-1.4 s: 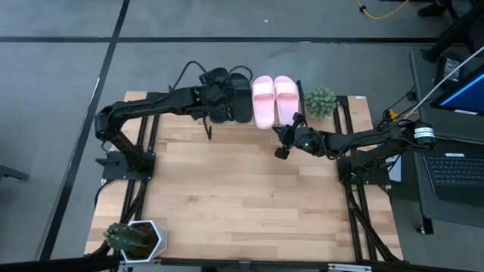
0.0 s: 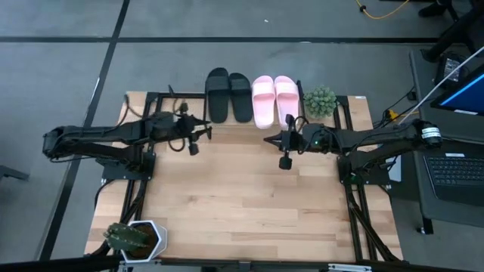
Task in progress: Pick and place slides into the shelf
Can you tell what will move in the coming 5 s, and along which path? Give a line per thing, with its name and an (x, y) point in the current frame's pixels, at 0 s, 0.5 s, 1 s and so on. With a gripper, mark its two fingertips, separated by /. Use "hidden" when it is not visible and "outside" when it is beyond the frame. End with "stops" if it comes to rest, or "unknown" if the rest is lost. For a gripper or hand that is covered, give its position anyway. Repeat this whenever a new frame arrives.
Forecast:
robot's left gripper: (211, 123)/(213, 128) (194, 127)/(196, 132) (193, 133)/(194, 138) (195, 142)/(196, 147) stops
robot's right gripper: (263, 140)/(263, 140) (290, 137)/(290, 136) (316, 152)/(316, 152) (314, 160)/(314, 159) (306, 158)/(306, 157) (305, 159)/(305, 158) (306, 158)/(306, 157) (305, 163)/(305, 162) stops

